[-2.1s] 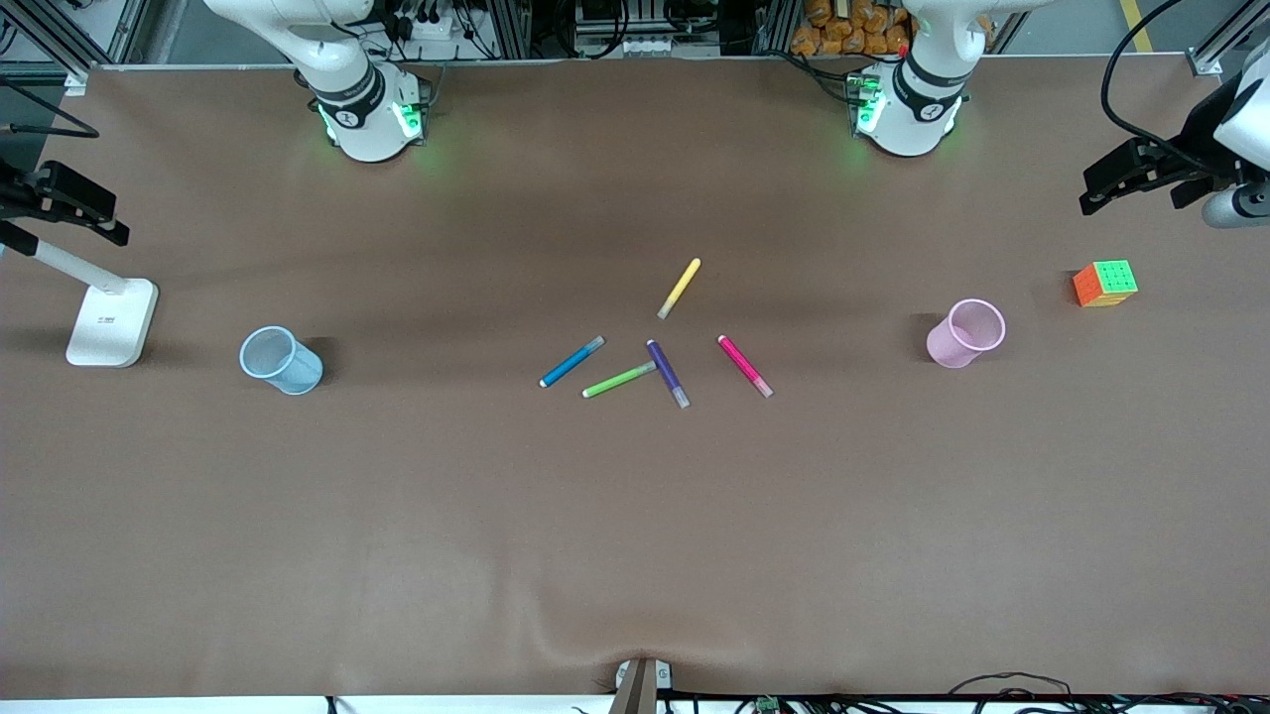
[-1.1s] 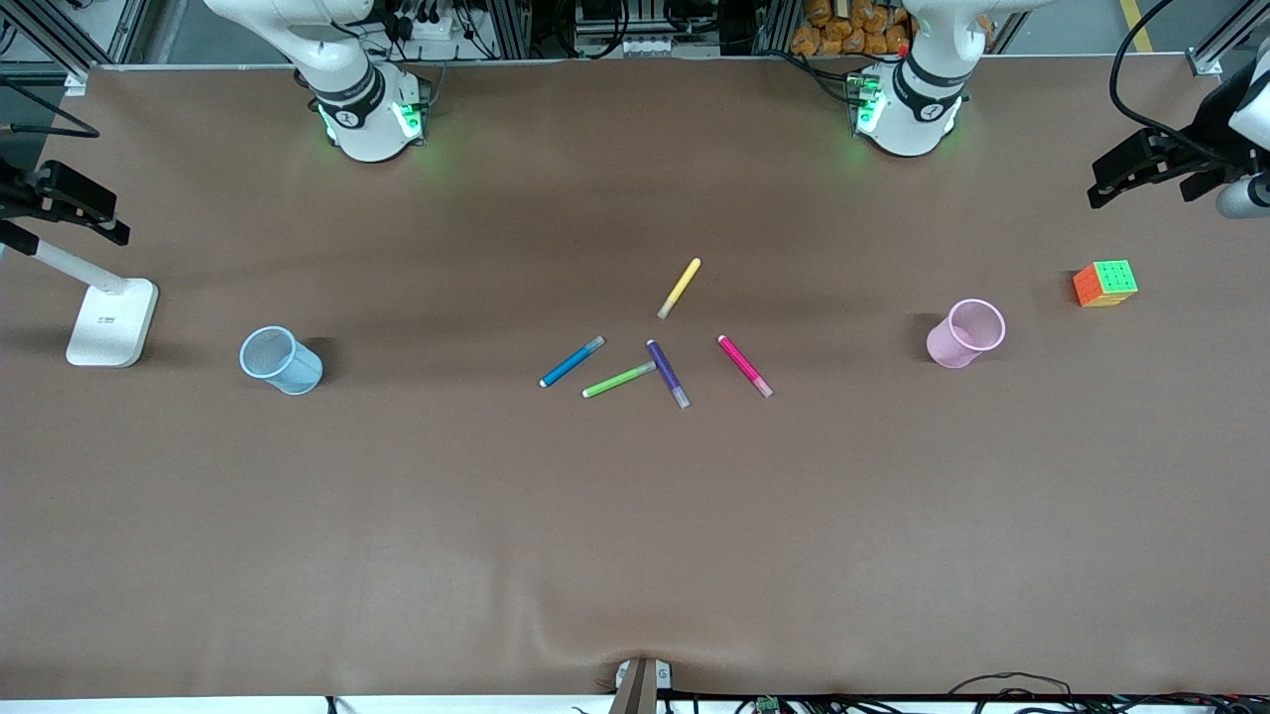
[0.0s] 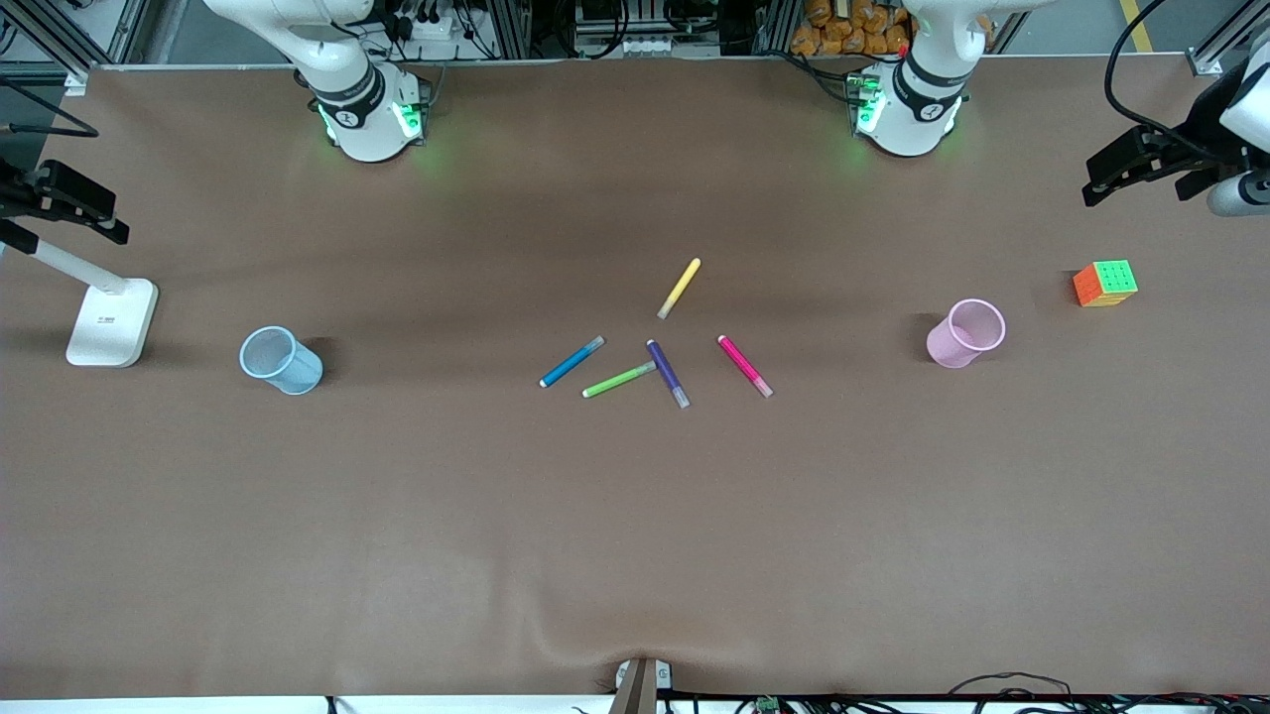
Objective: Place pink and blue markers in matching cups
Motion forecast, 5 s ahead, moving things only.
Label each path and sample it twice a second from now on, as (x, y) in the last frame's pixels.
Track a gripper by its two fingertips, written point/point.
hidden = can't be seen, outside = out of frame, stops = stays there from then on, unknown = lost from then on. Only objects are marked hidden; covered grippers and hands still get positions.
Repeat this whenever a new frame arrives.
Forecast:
robot's left gripper: (1092, 203)/(1179, 196) (1065, 214)/(1147, 209) (1011, 260)/(1081, 255) (954, 282)/(1021, 273) (921, 291)/(983, 280) (899, 300)/(957, 287) (879, 320)/(931, 305) (855, 345)/(902, 318) (816, 360)/(858, 327) (792, 365)/(832, 329) (784, 370)/(822, 333)
robot's right gripper: (39, 246)/(124, 237) (29, 245)/(113, 237) (30, 245)/(114, 237) (29, 246)/(114, 239) (44, 259)/(126, 252) (61, 281)/(139, 274) (80, 300)/(155, 294) (68, 303)/(147, 299) (87, 299)/(163, 305) (140, 289)/(210, 307) (209, 276)/(269, 308)

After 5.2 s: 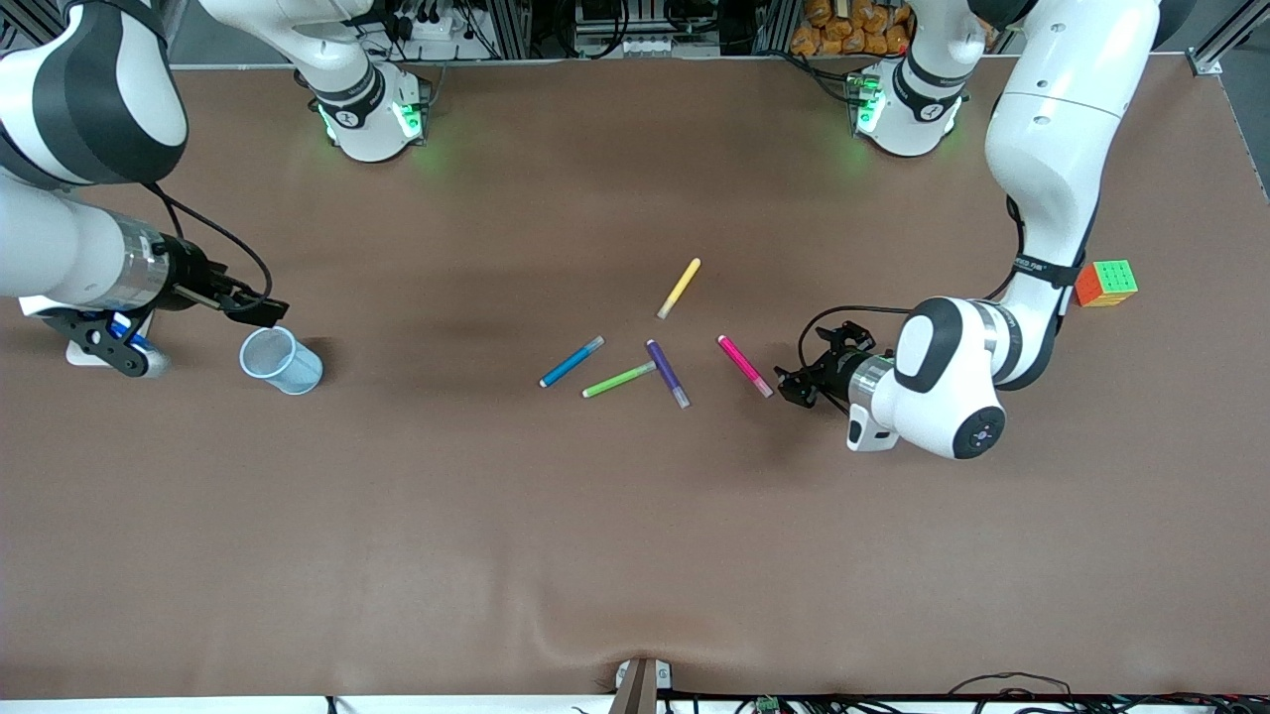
pink marker: (744, 365) (744, 365) (744, 365) (744, 365) (744, 365) (744, 365) (739, 371) (746, 383) (806, 385) (836, 375) (849, 375)
blue marker: (571, 361) (571, 361) (571, 361) (571, 361) (571, 361) (571, 361) (571, 361) (571, 361) (569, 360) (553, 356) (507, 352)
robot's left gripper: (778, 370)/(817, 333) (766, 373)/(804, 337) (752, 385)/(787, 347) (744, 386)/(776, 347) (736, 388)/(766, 351) (739, 385)/(752, 368) (744, 383)/(750, 376) (753, 394)/(758, 385) (832, 401)/(836, 391) (851, 389)/(857, 379) (866, 390)/(872, 381)
robot's right gripper: (225, 274)/(281, 309) (280, 269)/(333, 309) (326, 272)/(370, 318) (413, 271)/(448, 321) (496, 286)/(524, 334) (552, 297)/(575, 343) (565, 307)/(586, 351) (579, 321)/(594, 356) (590, 331)/(600, 352) (589, 341)/(593, 349) (544, 330)/(548, 338)

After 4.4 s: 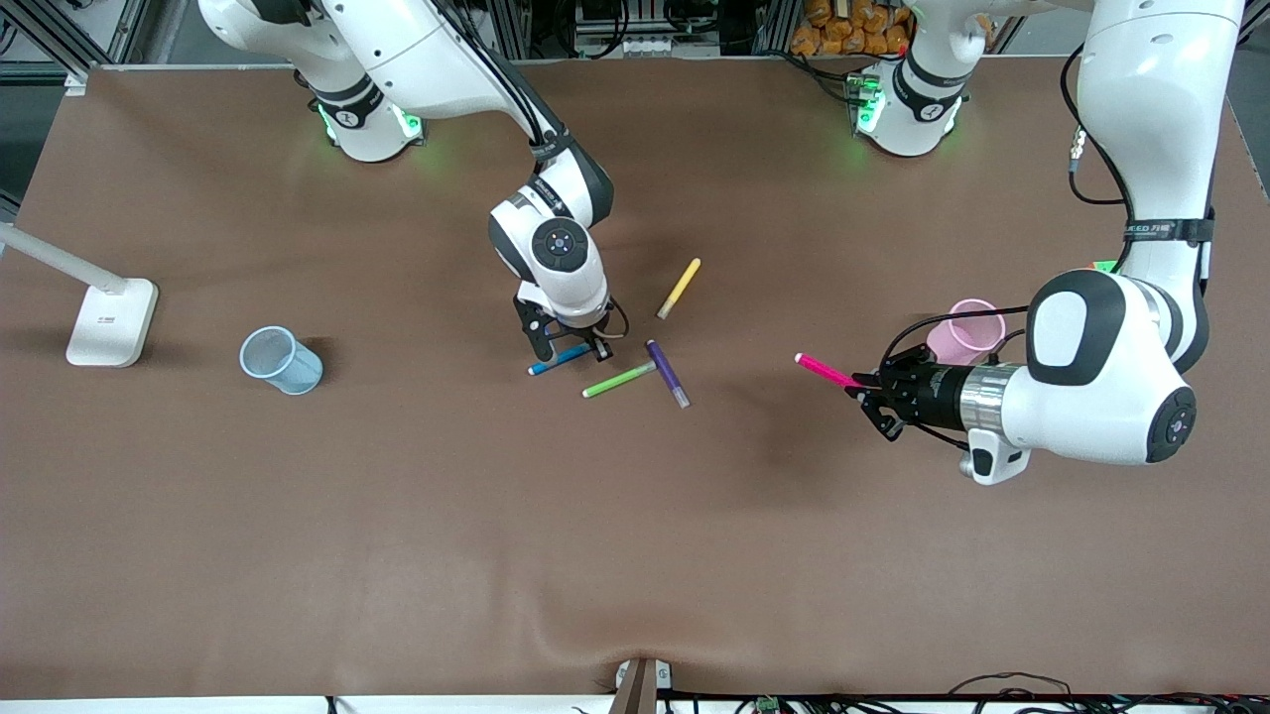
pink marker: (833, 375) (841, 377) (867, 371) (914, 362) (995, 344) (1051, 336) (1066, 330) (1074, 328) (1054, 325) (1040, 324) (1019, 320)
blue marker: (563, 357) (528, 355) (484, 349) hidden (264, 345) (264, 340) (271, 339) (285, 352) stops
robot's left gripper: (850, 389)/(855, 379) (859, 390)/(864, 380) (885, 385)/(891, 376) (921, 382)/(929, 374) (1004, 358)/(1015, 353) (1064, 349)/(1075, 344) (1071, 343)/(1082, 338) (1078, 336)/(1089, 333) (1063, 334)/(1073, 331) (1049, 333)/(1059, 330) (1020, 328)/(1030, 325)
robot's right gripper: (593, 341)/(597, 348) (563, 334)/(566, 342) (491, 316)/(495, 325) (383, 301)/(389, 309) (302, 298)/(309, 305) (279, 298)/(285, 305) (283, 300)/(288, 307) (278, 296)/(295, 316) (231, 289)/(267, 325) (190, 294)/(238, 326) (172, 281)/(233, 306)

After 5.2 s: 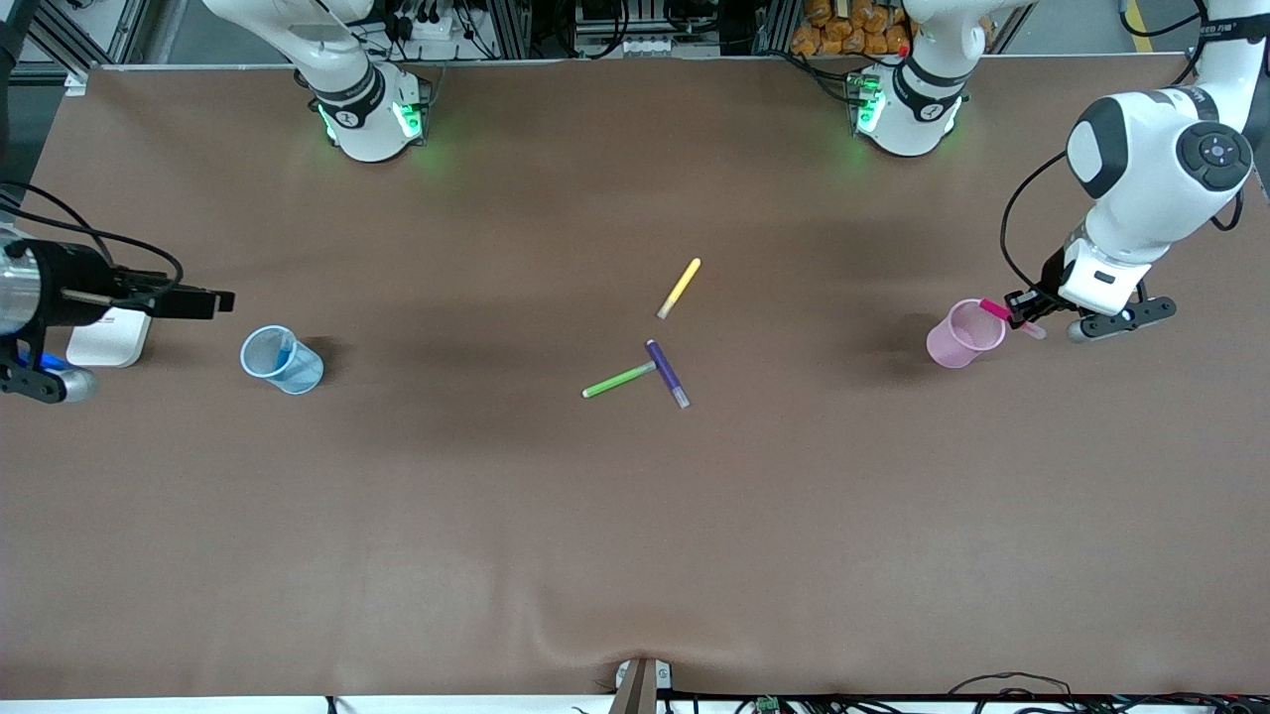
pink marker: (1012, 319) (1004, 336) (1000, 339) (986, 342) (977, 341) stops
robot's left gripper: (1016, 328)/(1026, 326) (1007, 346)/(1016, 344) (1006, 349)/(1015, 347) (985, 354)/(1020, 346) (989, 348)/(1044, 335) (1016, 344)/(1075, 330) (1060, 332)/(1127, 318) (1118, 299)/(1194, 284) (1147, 253)/(1231, 238) (1147, 226)/(1237, 220) (1126, 235)/(1213, 227)
robot's right gripper: (166, 282)/(229, 300) (100, 274)/(175, 276) (86, 262)/(165, 255) (68, 241)/(149, 231) (88, 245)/(171, 232) (84, 247)/(168, 233) (81, 248)/(164, 232) (81, 248)/(164, 232) (81, 248)/(164, 232) (59, 241)/(145, 226) (58, 237)/(144, 226)

